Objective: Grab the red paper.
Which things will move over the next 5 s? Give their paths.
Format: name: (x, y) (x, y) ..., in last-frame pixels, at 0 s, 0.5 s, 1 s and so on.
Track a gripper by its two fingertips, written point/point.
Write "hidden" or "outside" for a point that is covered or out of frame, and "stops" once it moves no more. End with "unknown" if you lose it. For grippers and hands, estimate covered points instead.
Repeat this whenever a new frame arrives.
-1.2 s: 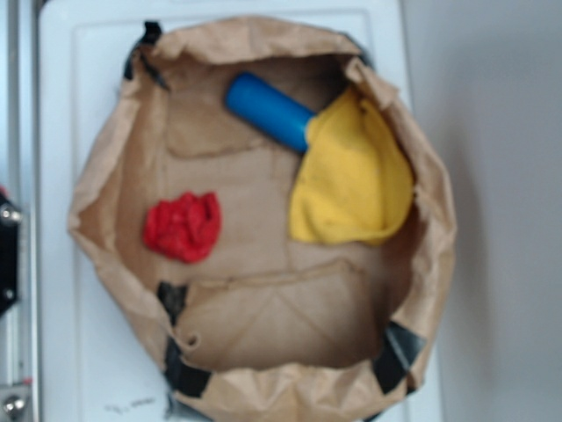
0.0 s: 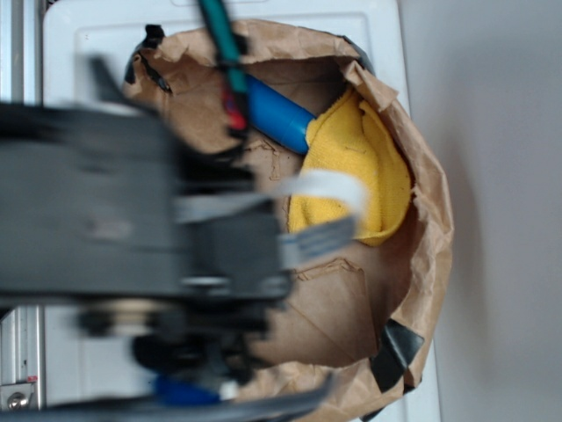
crumpled red paper: hidden hidden (173, 224) (173, 224) (173, 224) (173, 224) (173, 224) (173, 224) (173, 224) (178, 222) (185, 219)
black robot gripper: (198, 295)/(198, 207) (190, 274)/(202, 190) (183, 254)/(207, 174) (186, 241)/(209, 165) (195, 232)/(209, 163) (189, 238)/(205, 174) (205, 239)/(220, 178) (203, 242)/(226, 179) (188, 249)/(215, 184) (171, 253)/(195, 188) (166, 253)/(186, 187)

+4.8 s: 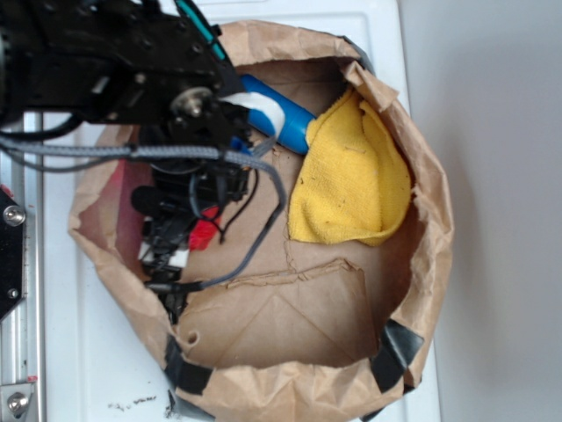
crumpled red paper: (183, 221) (189, 216) (201, 217) (232, 212) (287, 190) (287, 190) (287, 190) (287, 190) (287, 190) (286, 187) (300, 190)
black robot gripper: (168, 253)/(189, 187) (163, 252)/(183, 187) (170, 259)/(181, 195) (179, 253)/(194, 195) (185, 256)/(205, 192) (217, 247)/(234, 176) (270, 243)/(272, 168) (289, 241)/(278, 167) (277, 239)/(266, 170) (299, 244)/(286, 174) (325, 241)/(308, 169)

